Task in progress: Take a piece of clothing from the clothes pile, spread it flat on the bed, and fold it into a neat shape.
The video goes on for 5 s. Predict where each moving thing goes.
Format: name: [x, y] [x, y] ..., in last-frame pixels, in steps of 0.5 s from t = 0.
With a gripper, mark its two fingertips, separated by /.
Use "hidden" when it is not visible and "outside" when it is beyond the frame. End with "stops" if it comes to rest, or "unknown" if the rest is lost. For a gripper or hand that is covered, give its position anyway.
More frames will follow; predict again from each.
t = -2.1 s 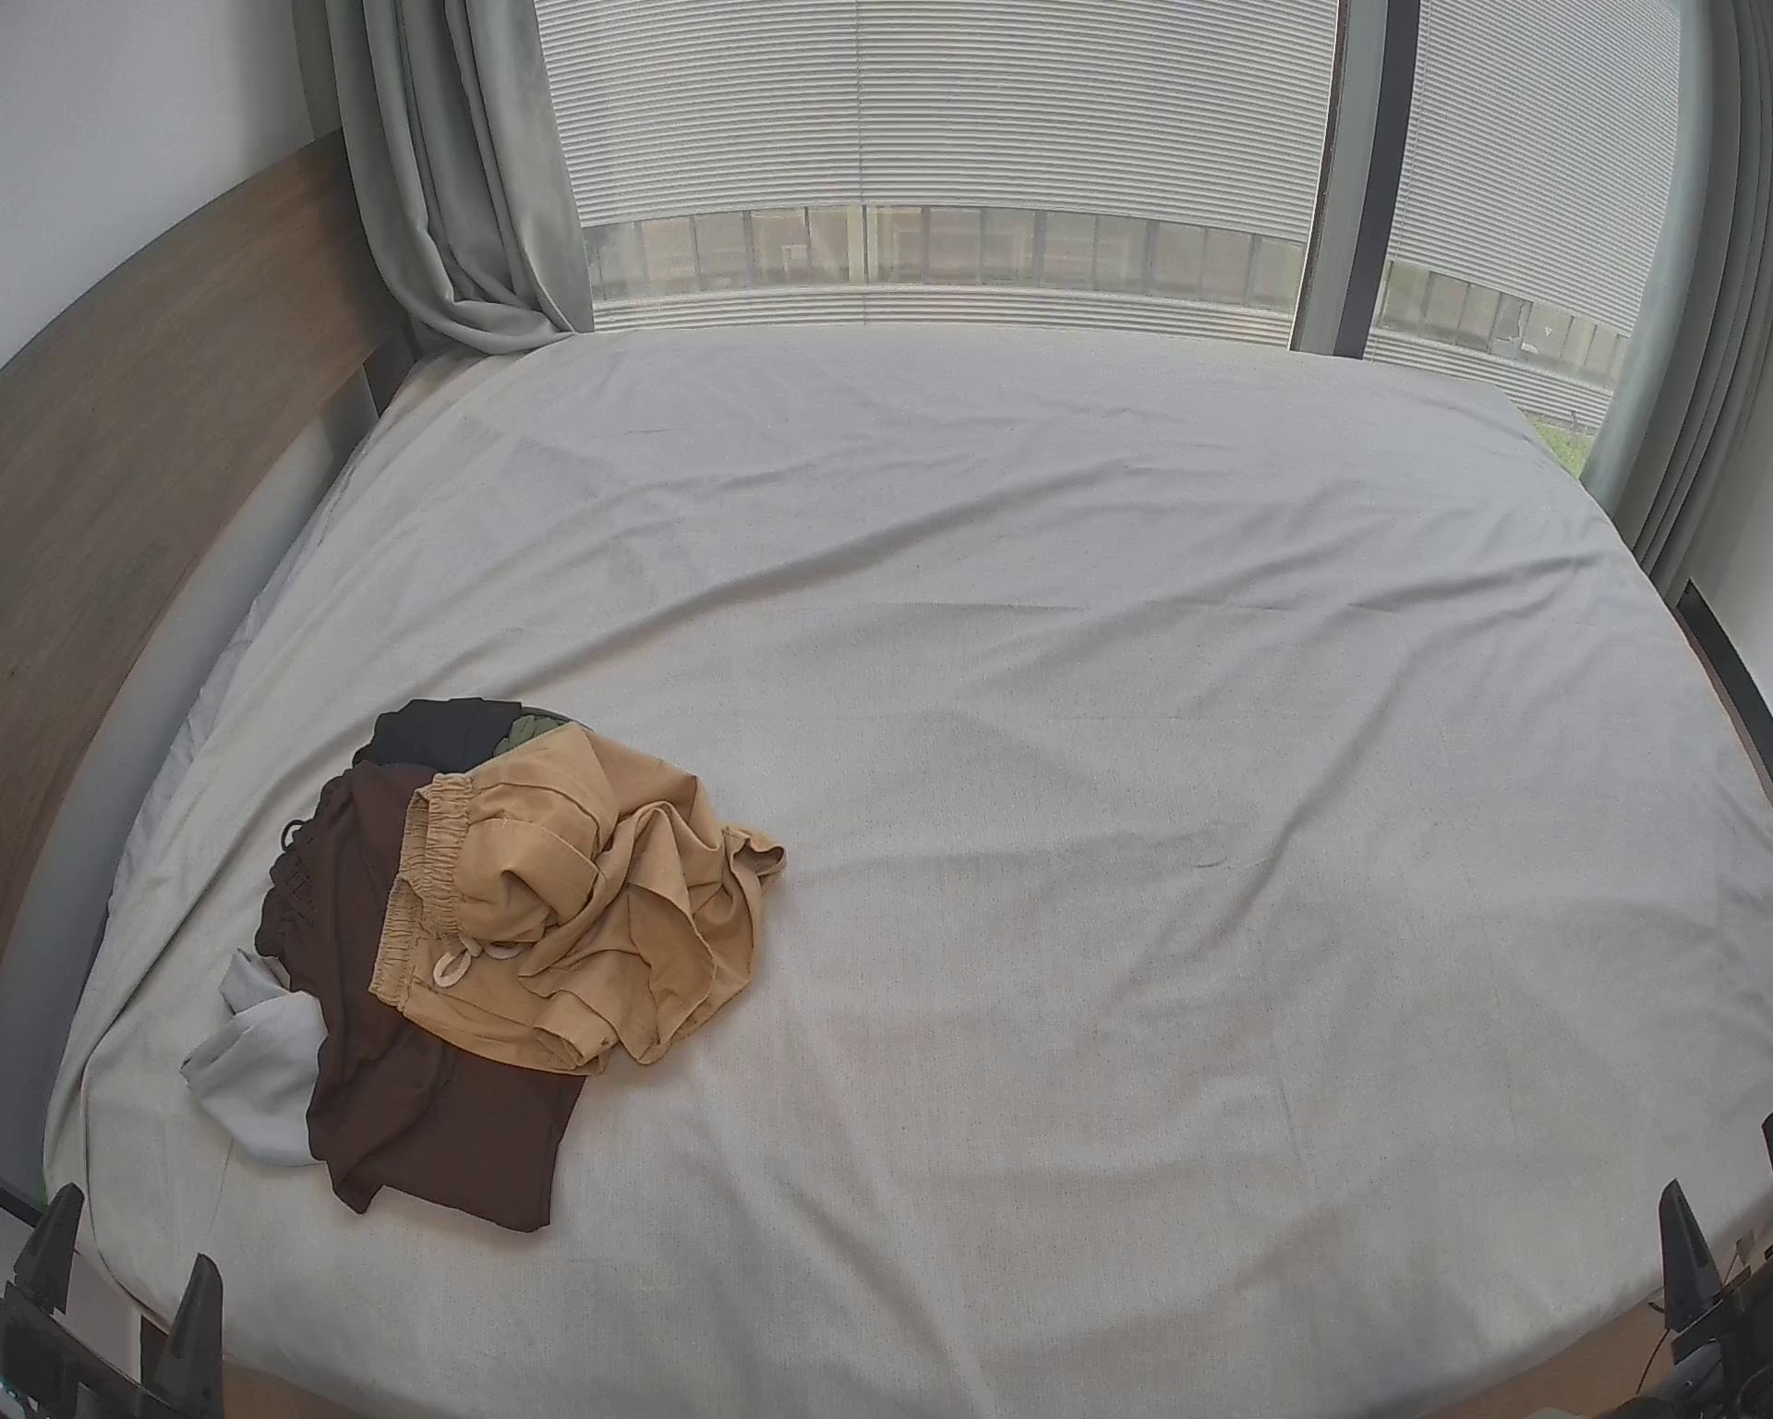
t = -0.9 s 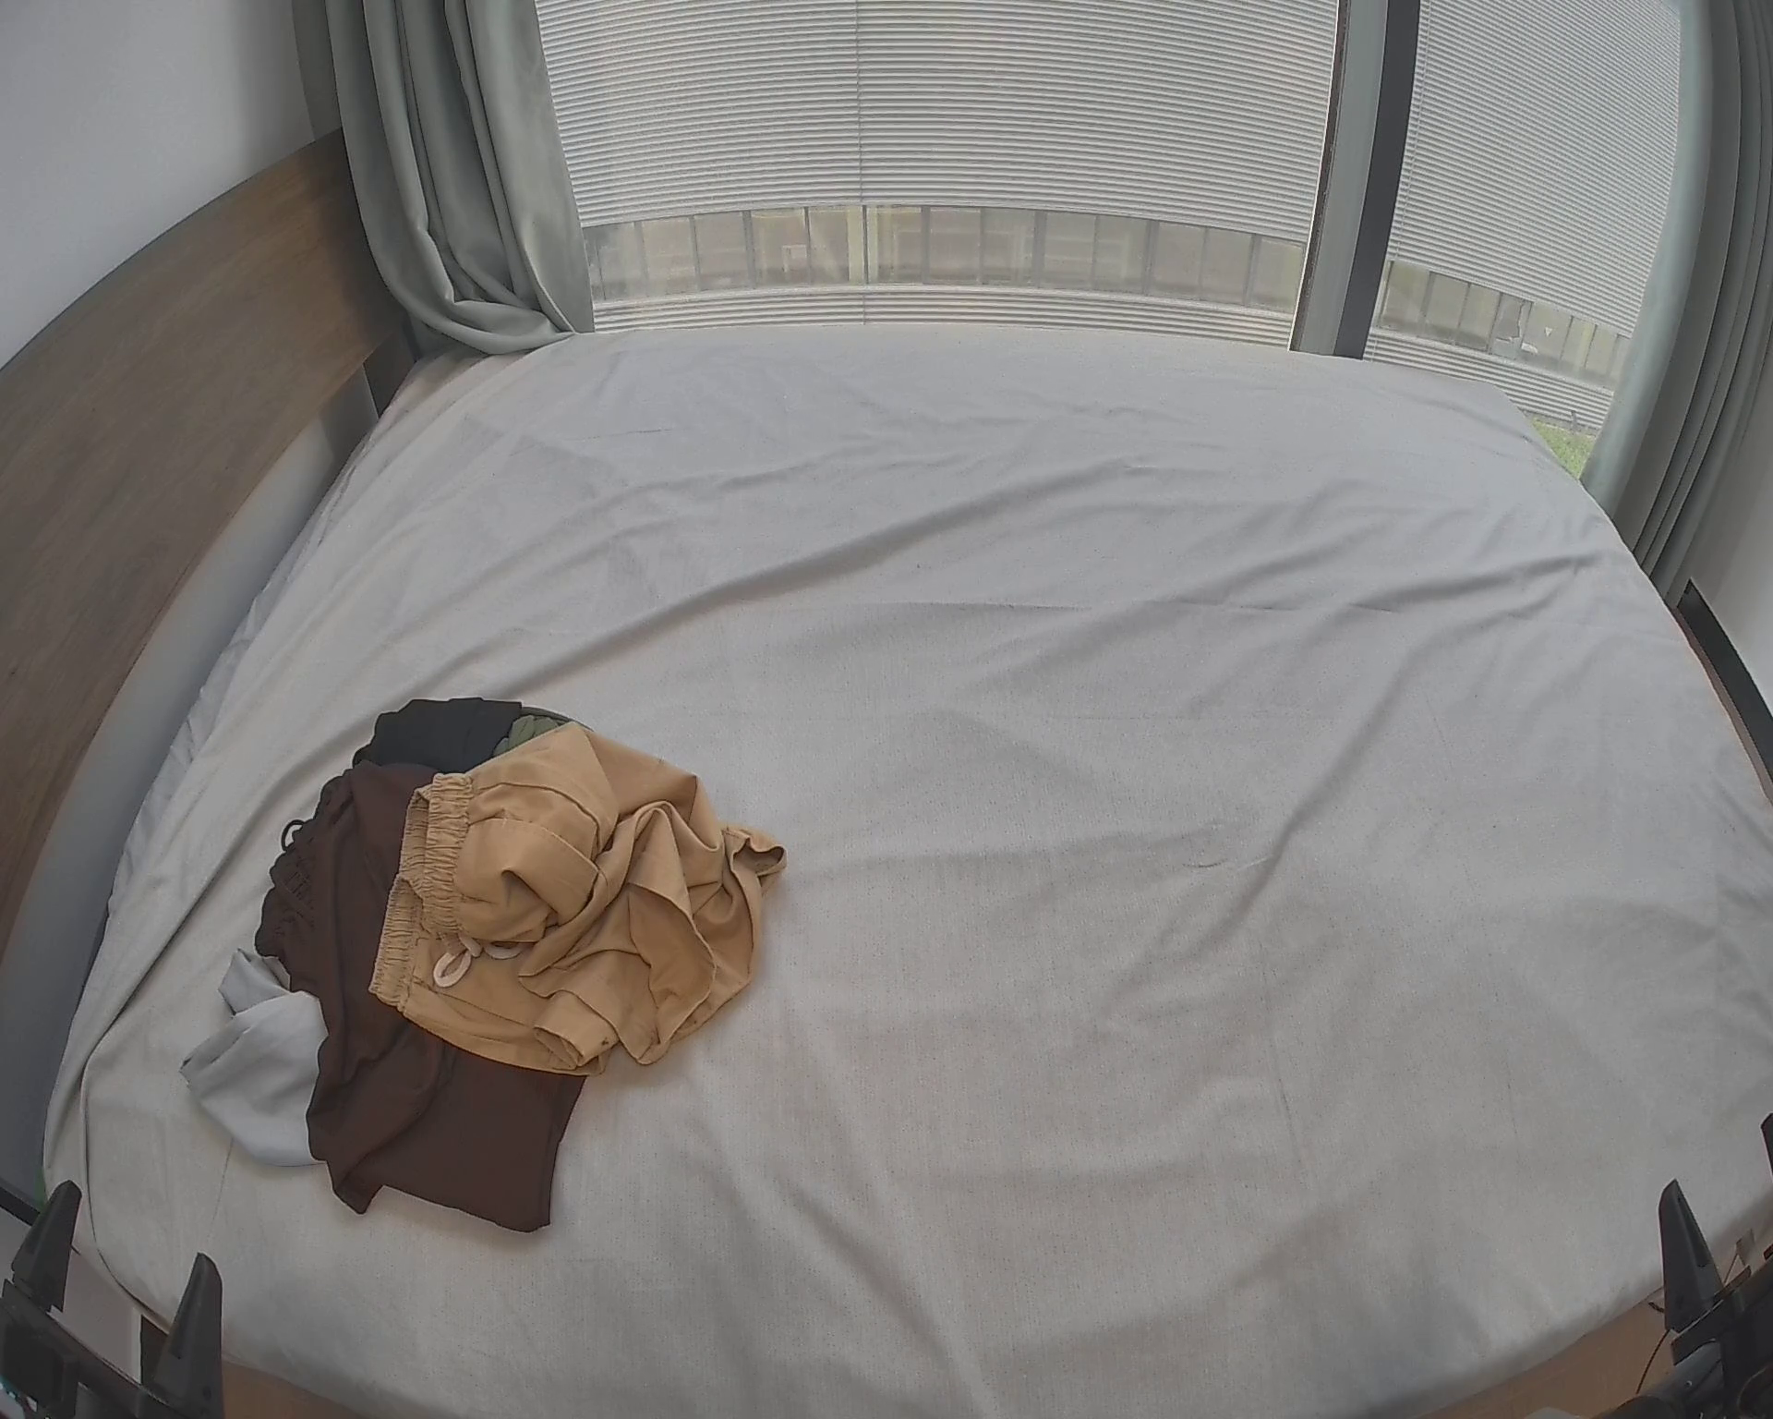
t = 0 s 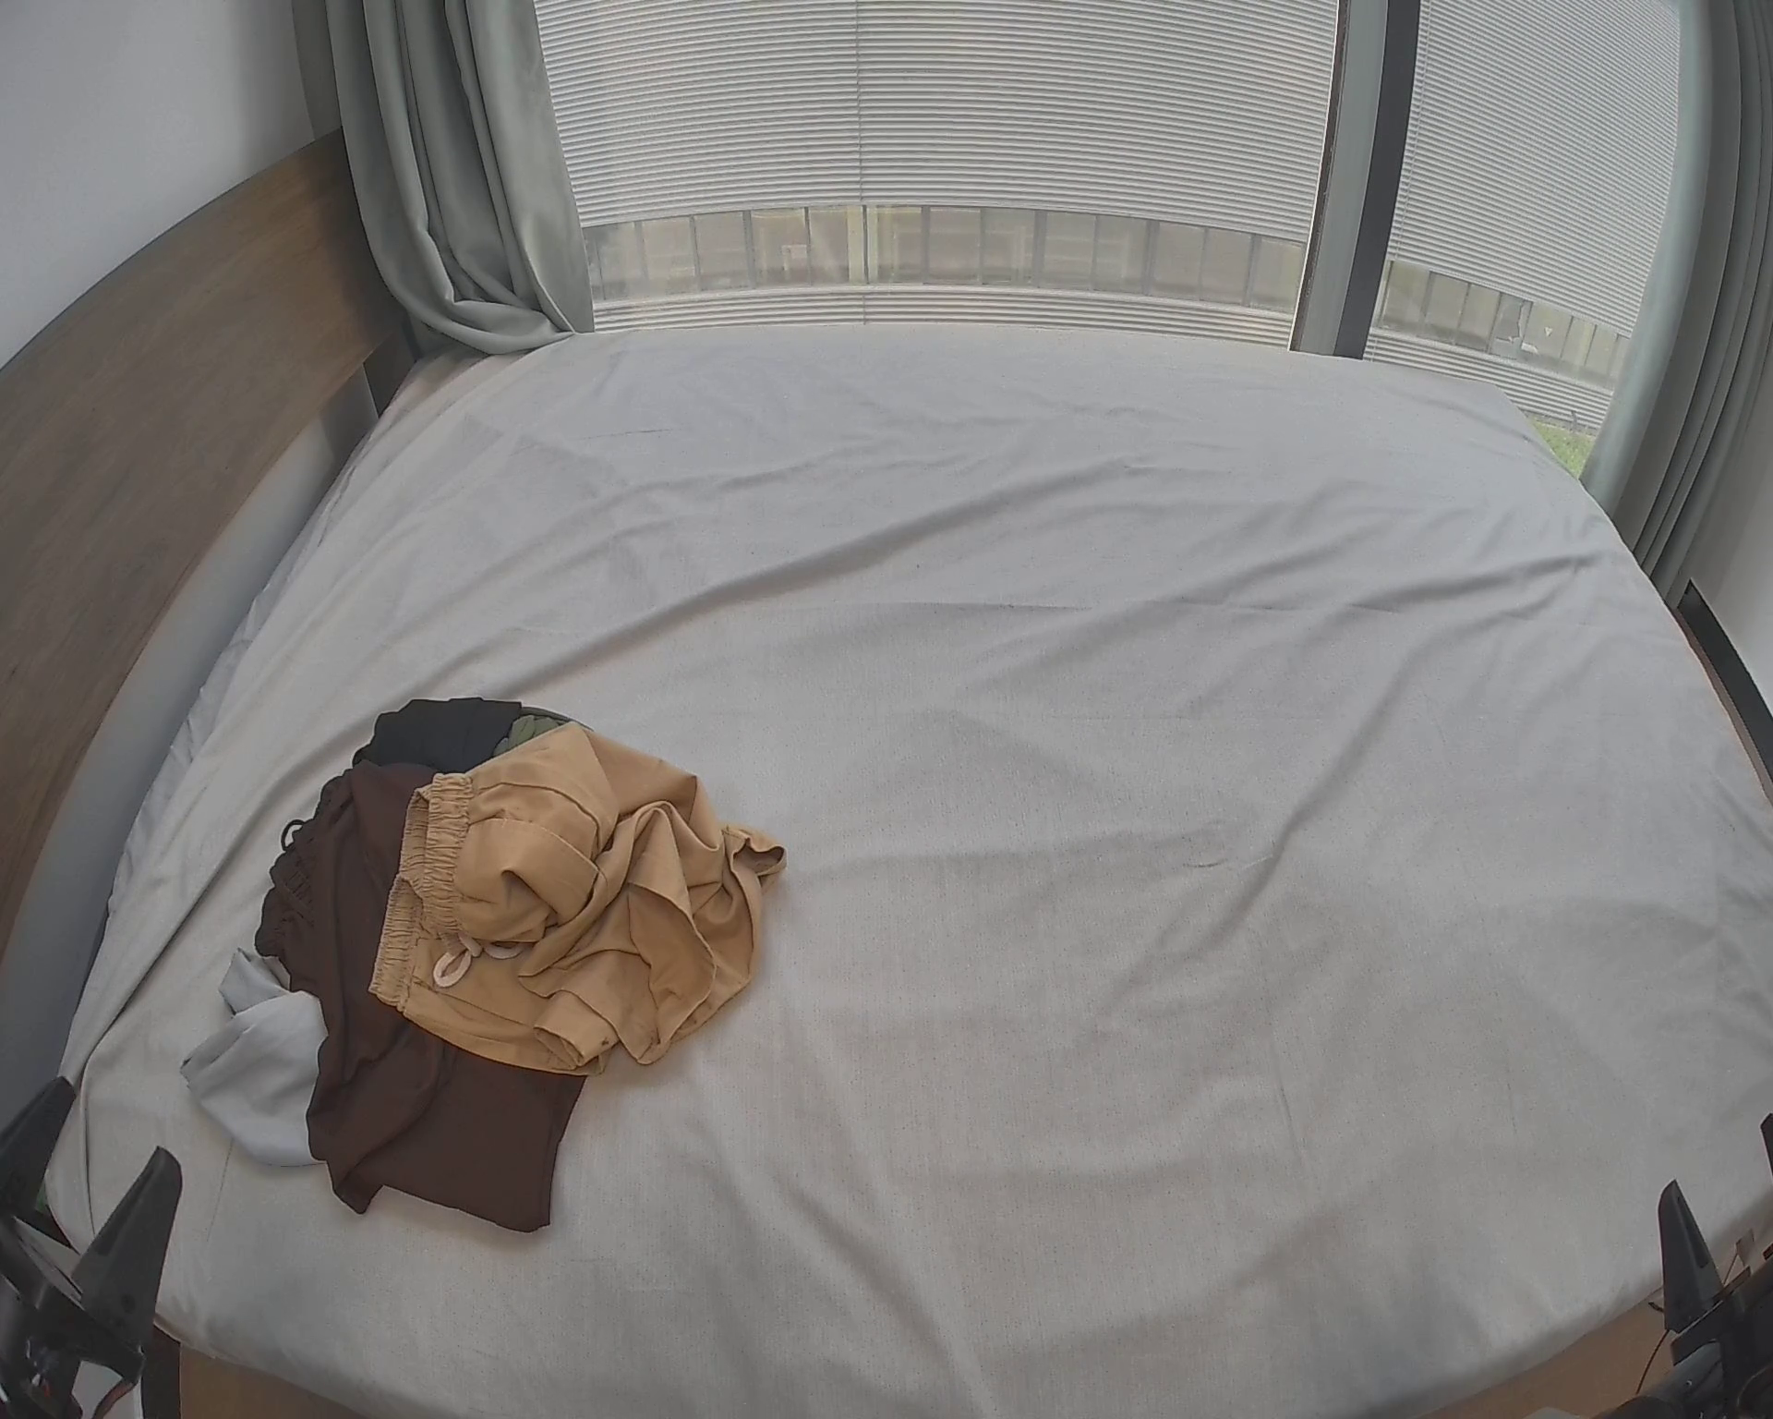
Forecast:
robot's left gripper: [65, 1083]/[161, 1156] [148, 922]/[253, 953] [282, 812]/[393, 828] [335, 785]/[444, 781] [362, 811]/[456, 786] [369, 828]/[453, 794] [398, 851]/[474, 810] [421, 845]/[492, 804] [455, 825]/[514, 781] [473, 809]/[528, 766] [506, 818]/[509, 816]

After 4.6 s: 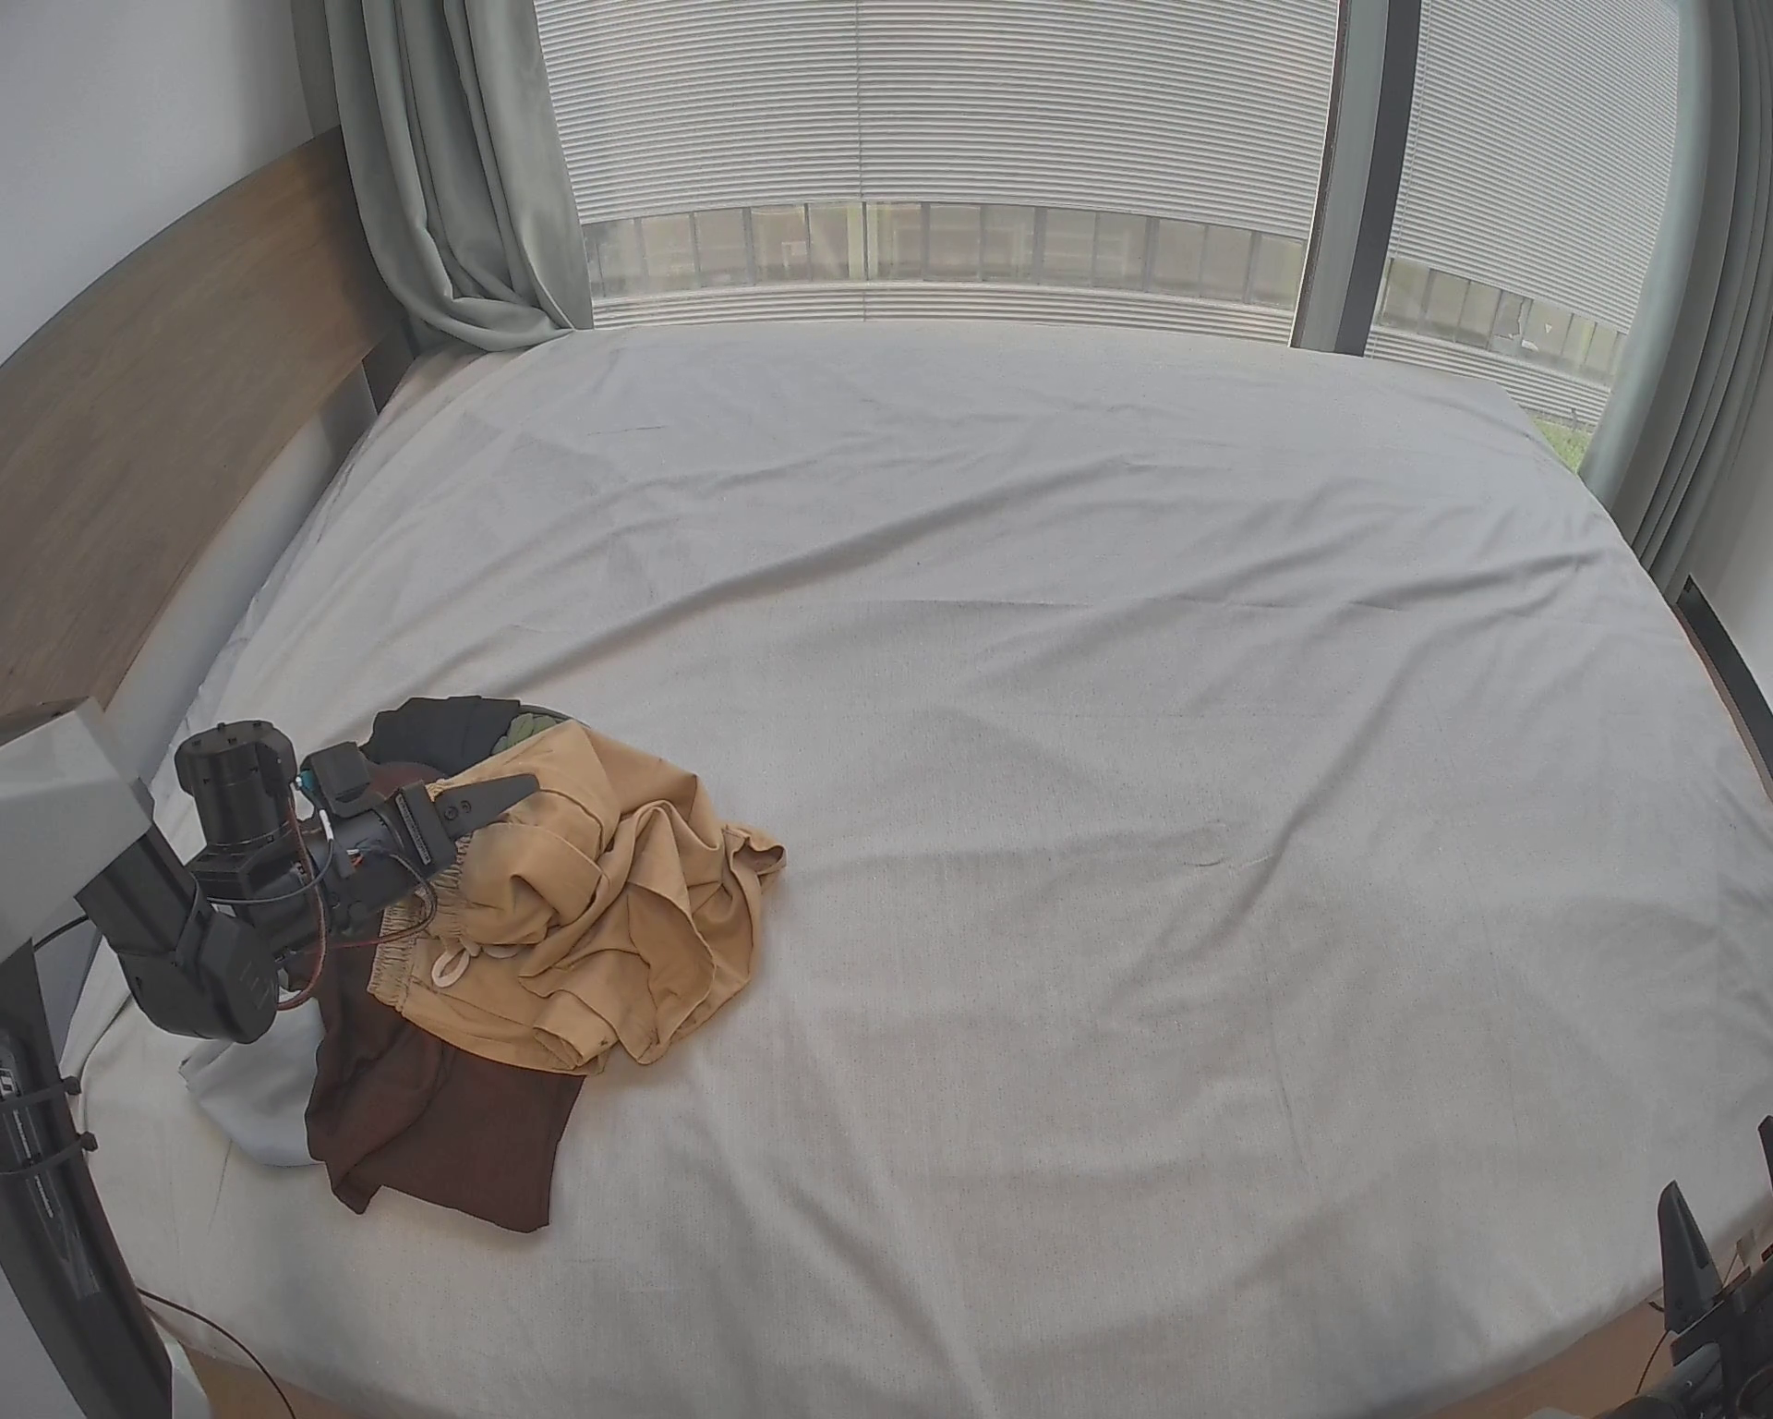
tan drawstring shorts: [568, 903] [573, 899] [577, 894] [582, 892] [591, 887] [618, 880] [684, 872] [805, 884] [933, 922] [1031, 919] [1136, 891]
robot's left gripper: [482, 815]/[529, 780] [509, 821]/[512, 819] [517, 766]/[519, 761] [510, 762]/[511, 757] [514, 684]/[514, 677] [581, 627]/[580, 618] [653, 540]/[652, 530] [810, 526]/[809, 515] [1005, 572]/[1004, 561] [1170, 584]/[1170, 573] [1283, 471]/[1280, 458]

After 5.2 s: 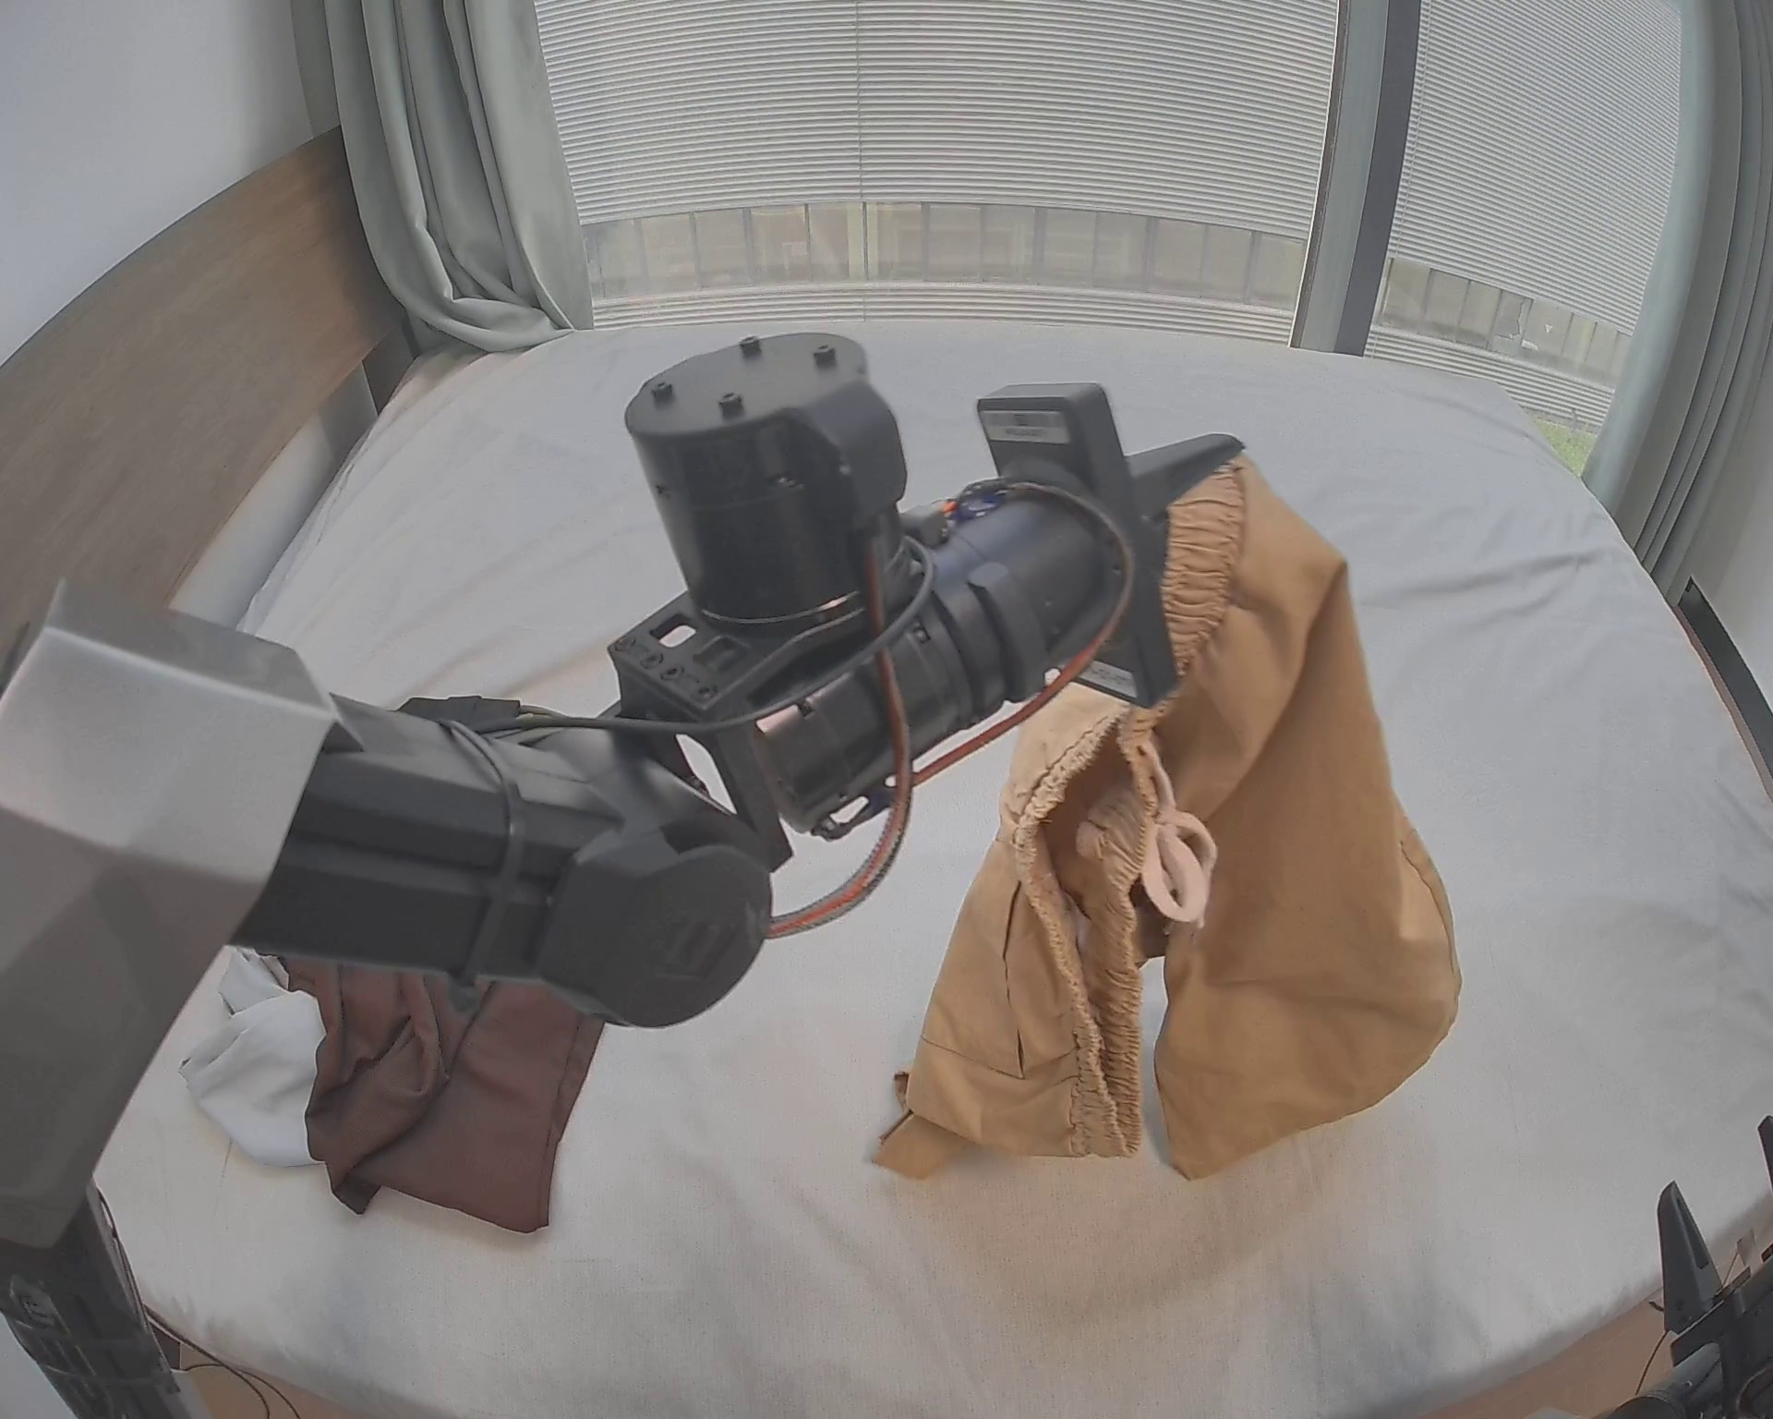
tan drawstring shorts: [1186, 873] [980, 862] [906, 872] [889, 905] [884, 923] [885, 931] stops
robot's left gripper: [1230, 454]/[1227, 441] [876, 531]/[873, 521] [671, 621]/[670, 612] [643, 742]/[645, 737] [620, 795]/[623, 791] [589, 865]/[594, 865] [599, 901]/[604, 902] [614, 905]/[619, 906] [618, 887]/[623, 888] stops
robot's right gripper: [1676, 1178]/[1768, 1117] [1676, 1178]/[1768, 1117] [1677, 1178]/[1768, 1117] [1677, 1178]/[1768, 1117] [1676, 1178]/[1768, 1117] [1677, 1177]/[1767, 1117] [1680, 1174]/[1769, 1116] outside [1719, 573]/[1745, 613] [1494, 620]/[1565, 657] [1338, 739]/[1413, 770]

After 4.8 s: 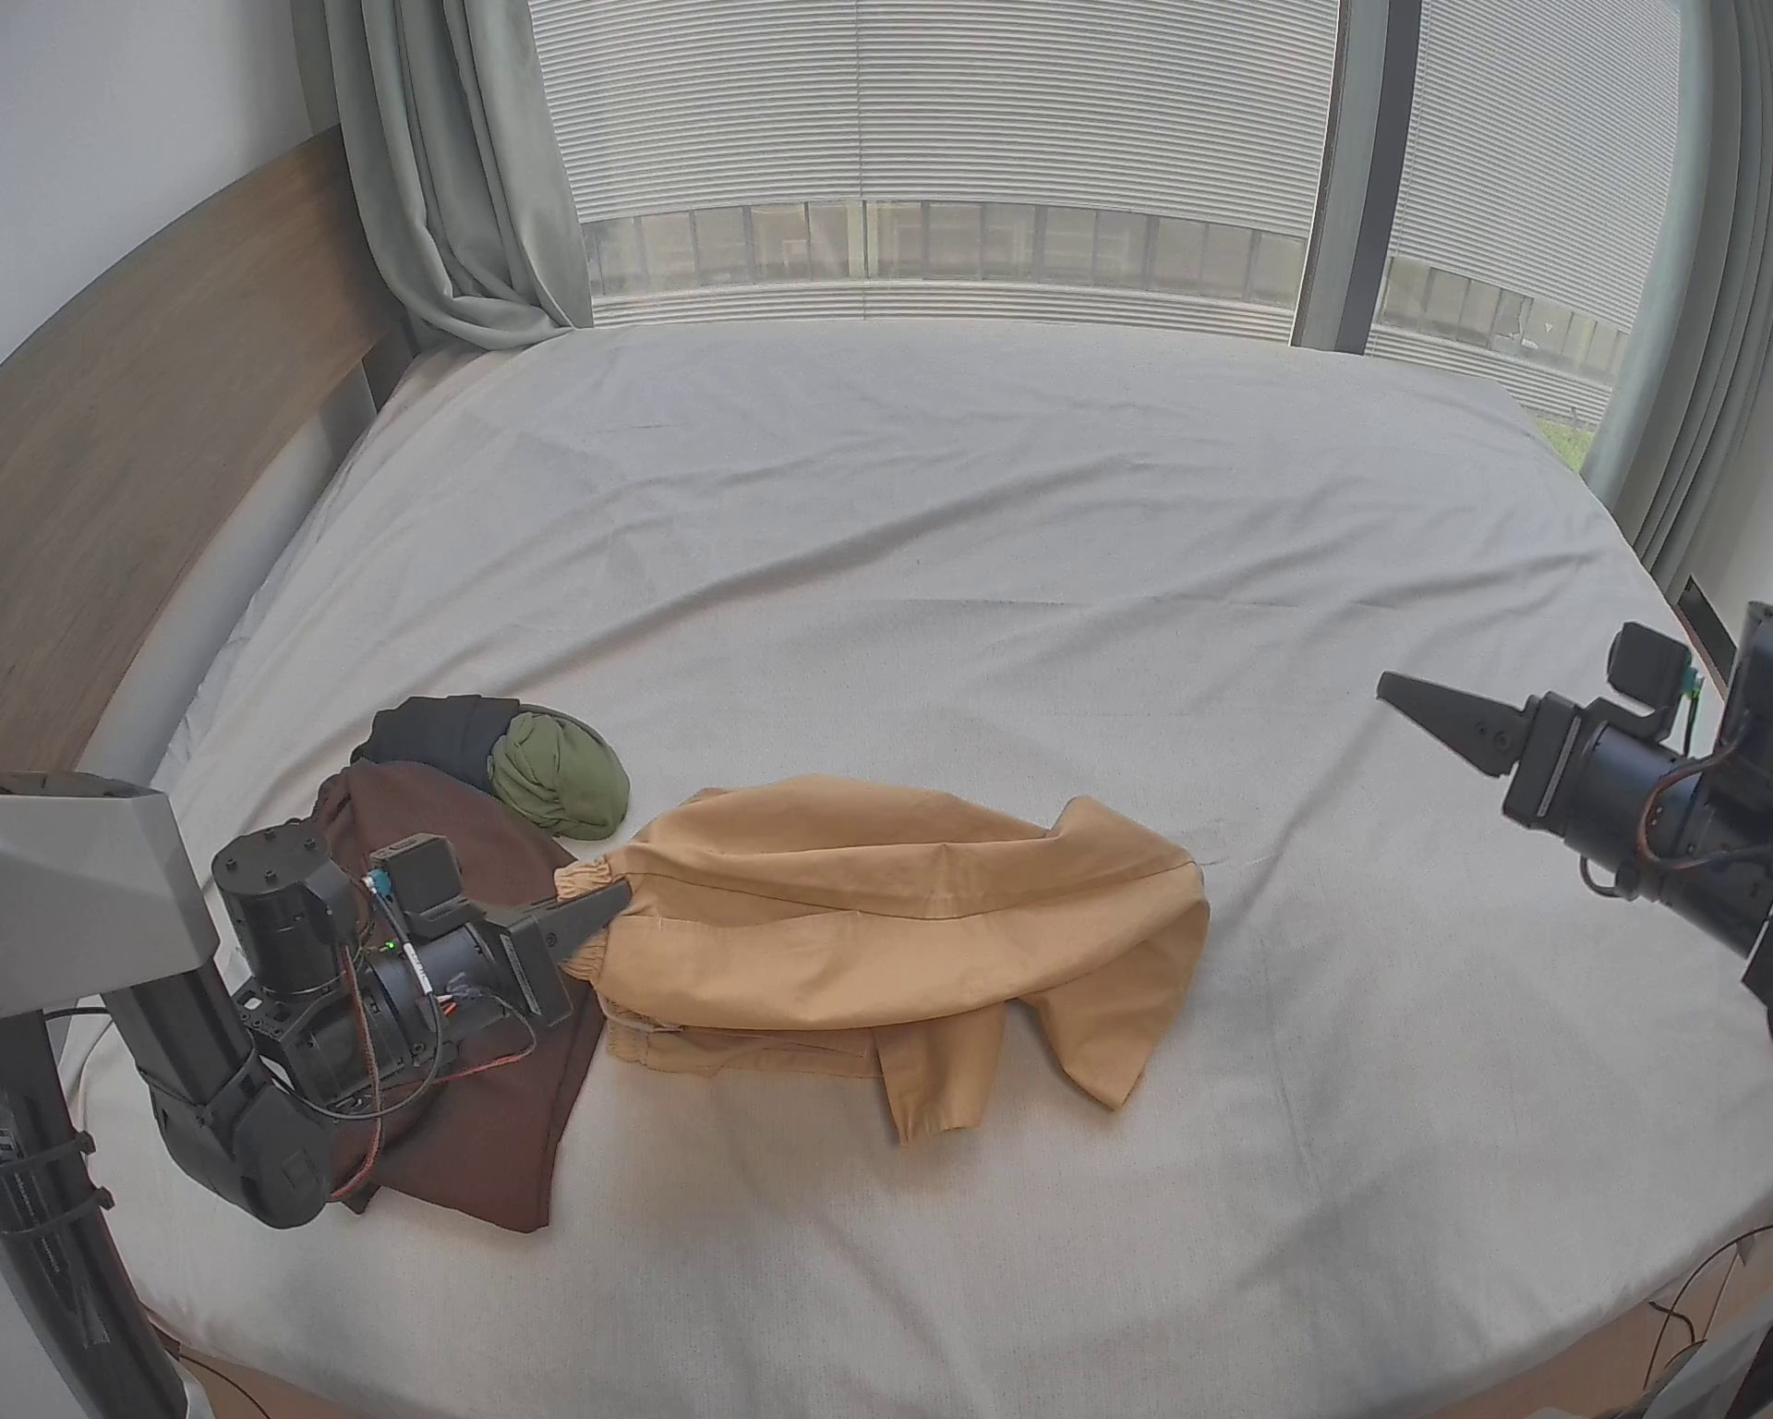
robot's left gripper: [620, 885]/[625, 886] [619, 887]/[624, 888] [617, 888]/[622, 888] [612, 879]/[617, 880] [605, 873]/[609, 874] [605, 872]/[610, 873] [599, 876]/[605, 876] [597, 875]/[602, 876] stops
robot's right gripper: [1390, 676]/[1468, 706] [1298, 789]/[1376, 820] [1236, 876]/[1313, 898] [1198, 933]/[1271, 954] [1161, 950]/[1229, 978] [1143, 958]/[1185, 973] [1155, 983]/[1158, 984] [1107, 1086]/[1110, 1086] [1100, 1084]/[1157, 1085] [1145, 984]/[1199, 994] [1108, 973]/[1158, 986]

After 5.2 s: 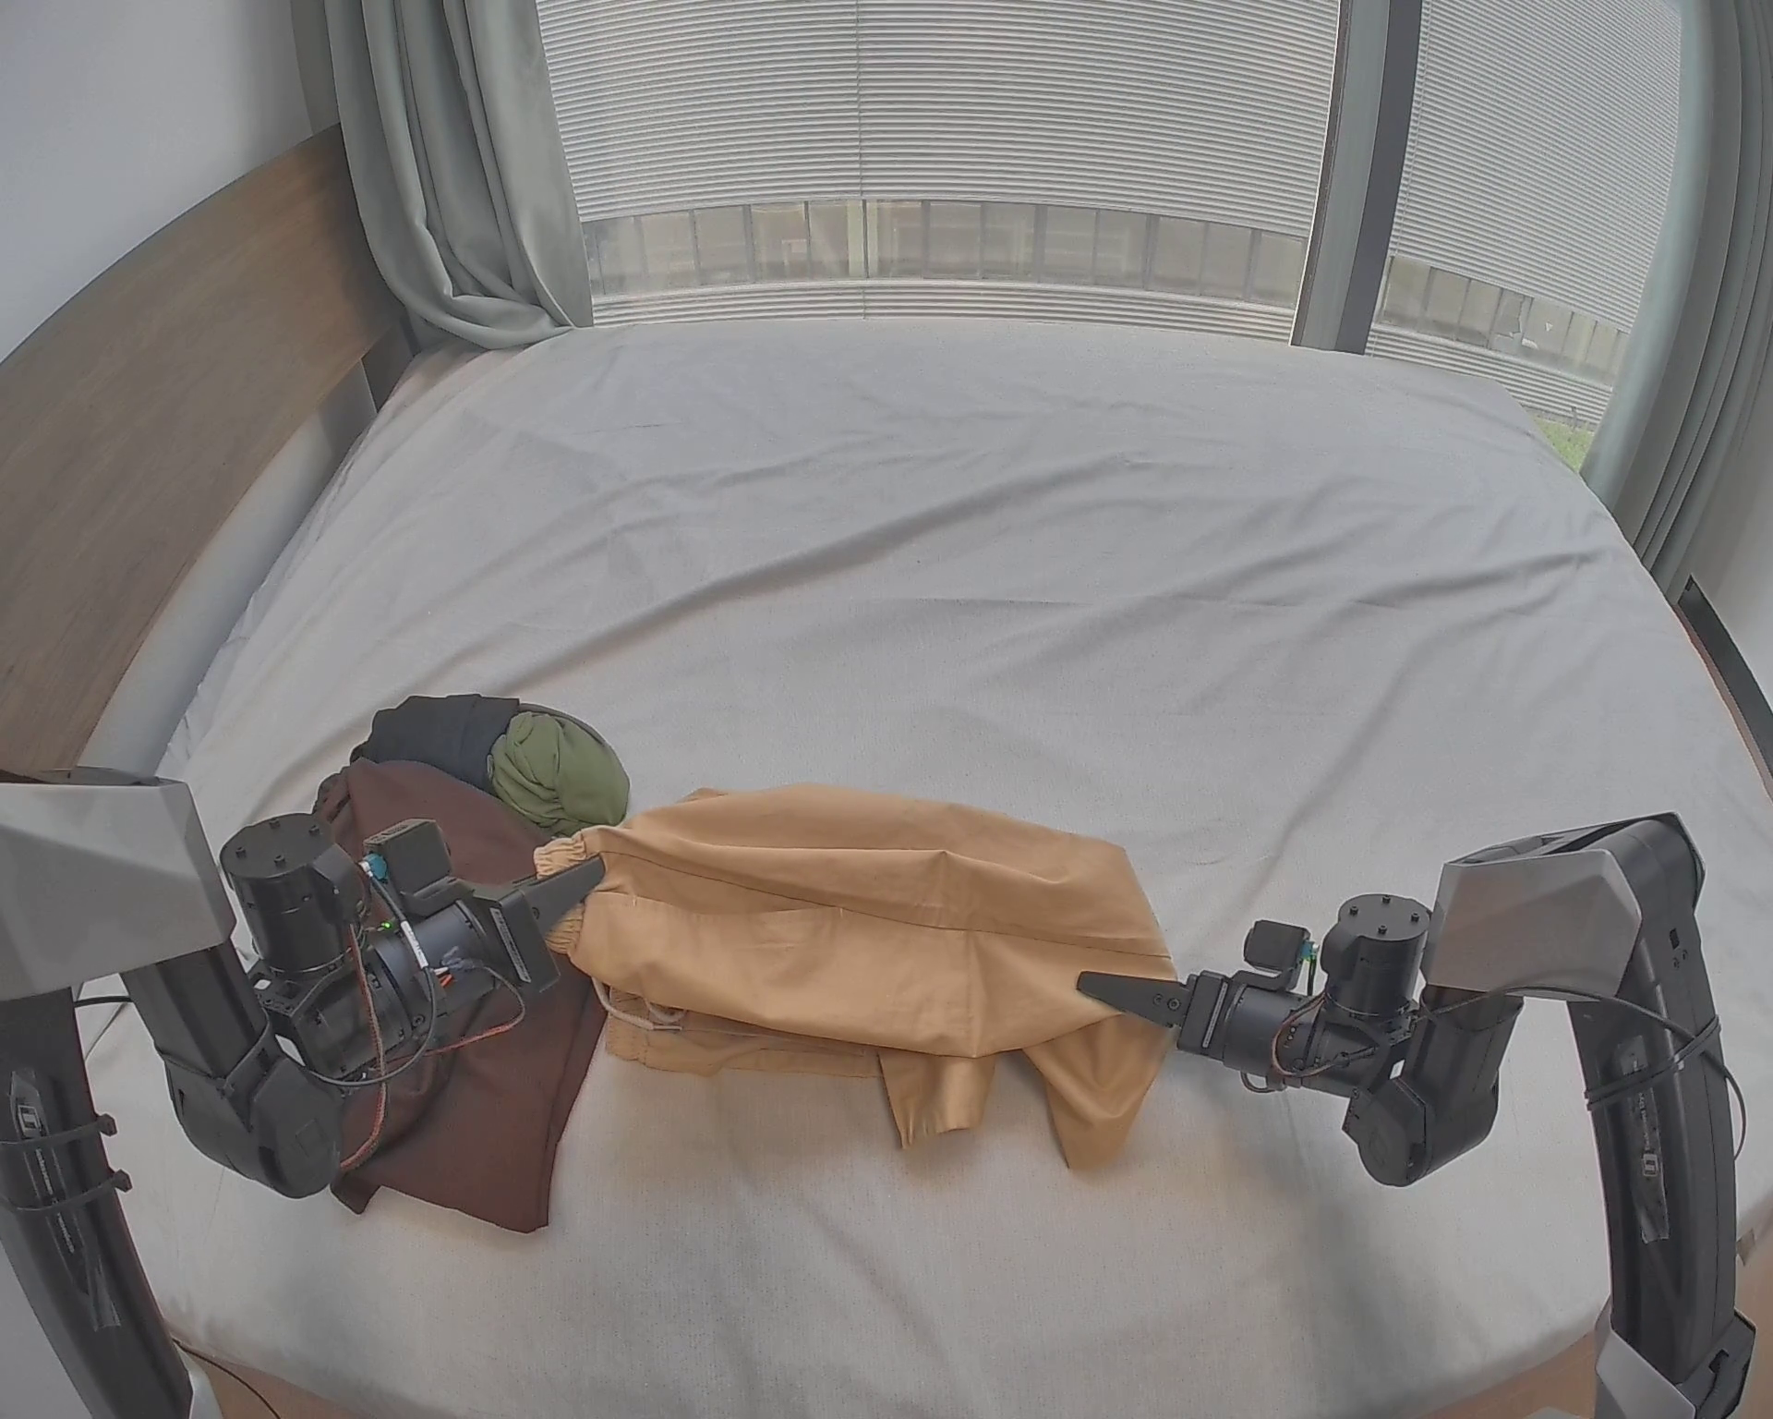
tan drawstring shorts: [870, 945] [867, 942] [871, 940] [876, 940] [876, 940] [878, 937] [885, 926] [891, 909] [897, 892] [900, 876] [907, 864]
robot's left gripper: [593, 862]/[598, 863] [583, 857]/[588, 858] [576, 858]/[581, 858] [576, 861]/[581, 861] [582, 866]/[587, 866] [582, 863]/[587, 864] [591, 845]/[595, 845] [602, 739]/[607, 738] [591, 730]/[595, 729] [573, 720]/[577, 718] [556, 710]/[560, 709]
robot's right gripper: [1088, 974]/[1137, 991] [1099, 952]/[1147, 970] [1138, 919]/[1178, 938] [1155, 905]/[1186, 920] [1101, 909]/[1132, 915] [1117, 896]/[1123, 897] [1147, 890]/[1150, 890] [1216, 865]/[1218, 864] [1241, 826]/[1243, 826] [1255, 794]/[1257, 794] [1290, 749]/[1292, 750]

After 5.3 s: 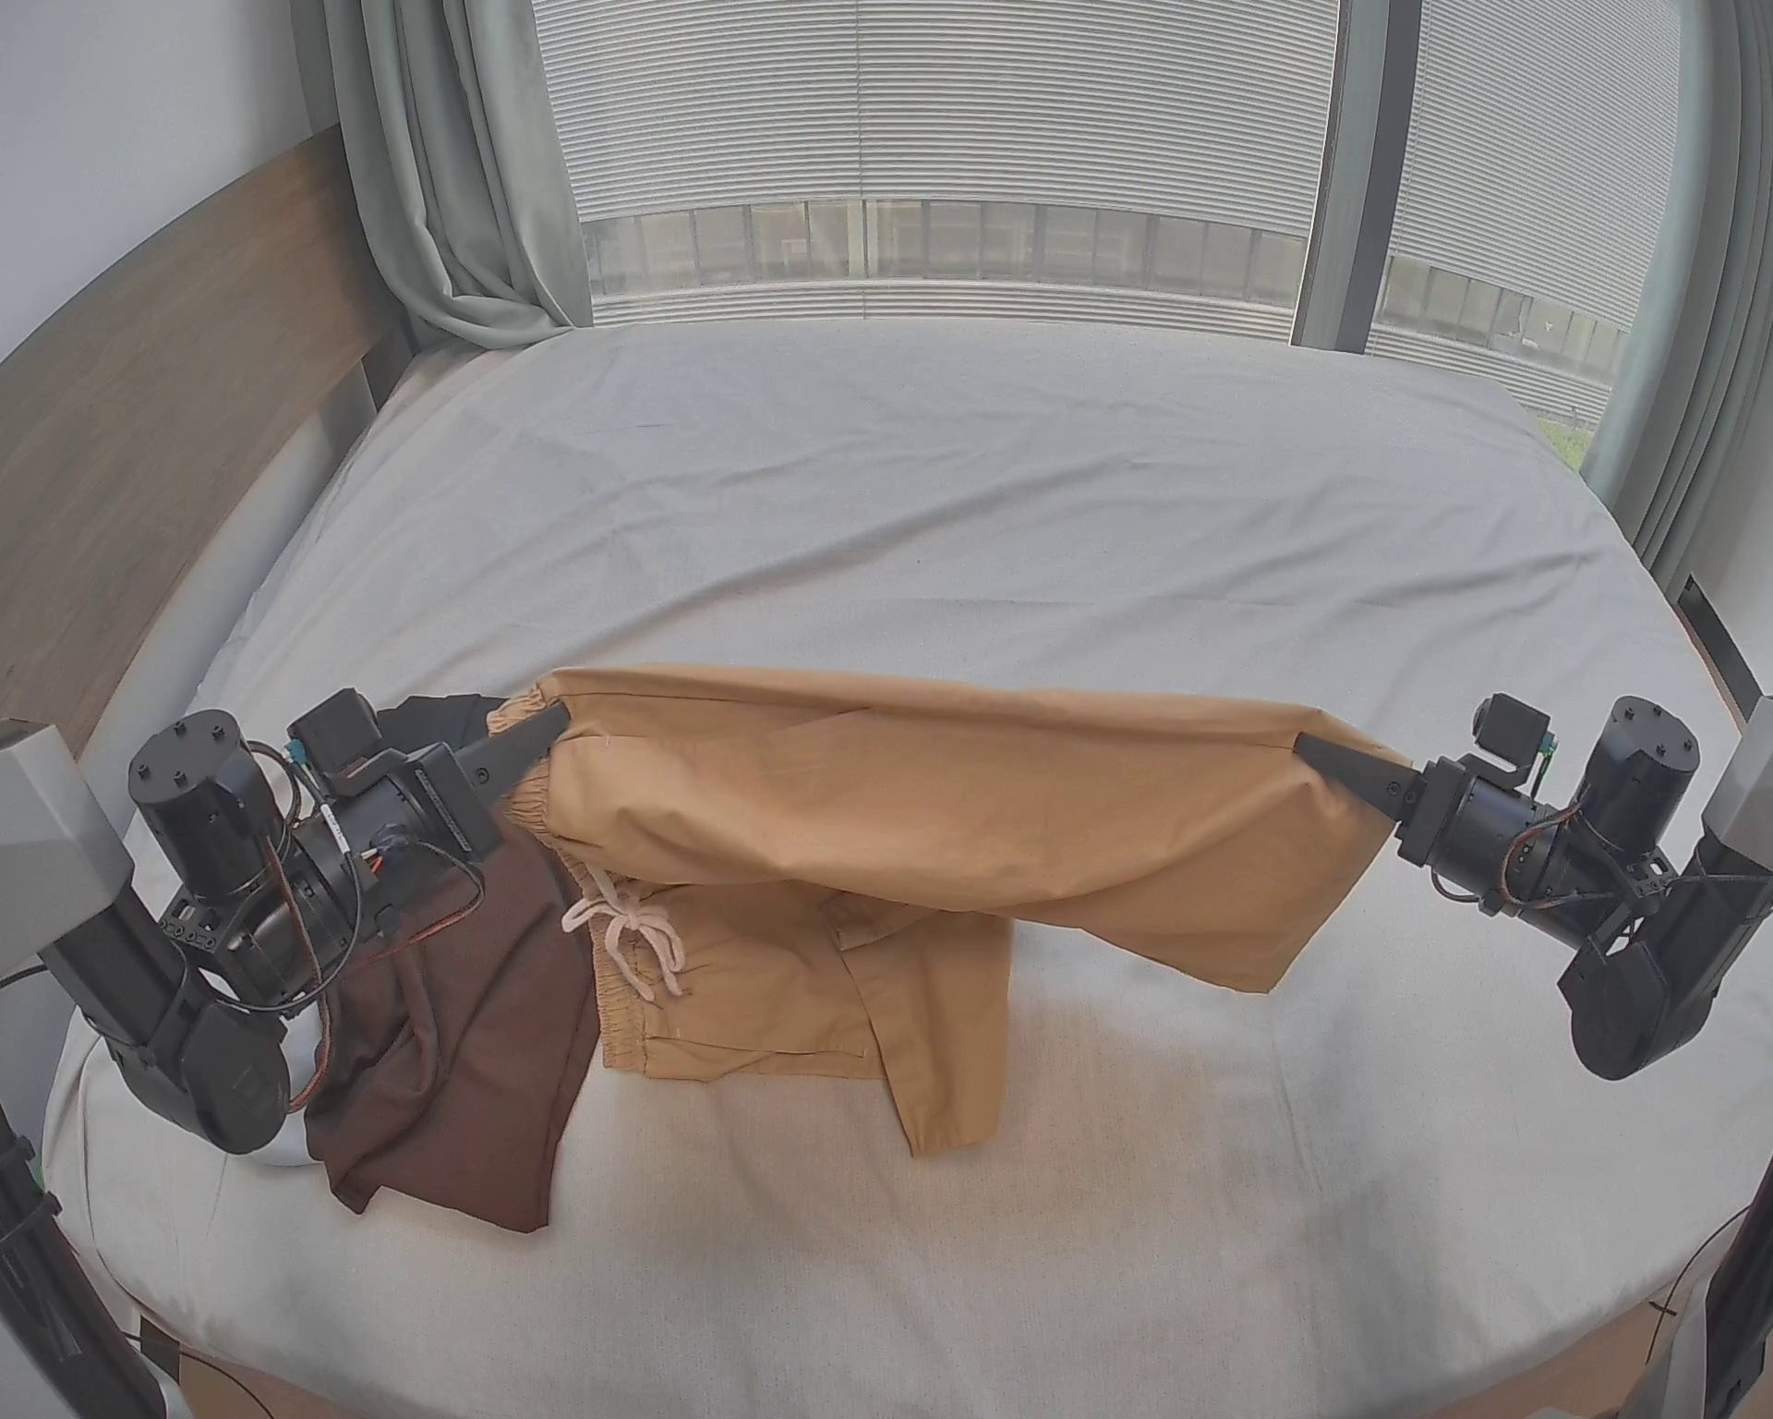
tan drawstring shorts: [911, 856] [911, 848] [902, 837] [886, 823] [888, 822] [889, 821] [889, 818] [876, 844] [862, 873] stops
robot's left gripper: [553, 711]/[557, 710] [552, 711]/[556, 710] [542, 704]/[546, 703] [551, 682]/[555, 680] [568, 662]/[572, 659] [580, 652]/[584, 649] [589, 660]/[592, 658] [564, 658]/[596, 631] [542, 691]/[602, 633] [551, 794]/[623, 747] [546, 834]/[633, 817]
robot's right gripper: [1304, 737]/[1306, 738] [1308, 726]/[1310, 726] [1287, 629]/[1289, 630] [1270, 617]/[1271, 619] [1243, 600]/[1245, 602] [1221, 603]/[1223, 605] [1214, 603]/[1216, 605] [1201, 560]/[1225, 576] [1160, 596]/[1212, 628] [1016, 749]/[1085, 763] [871, 839]/[954, 842]

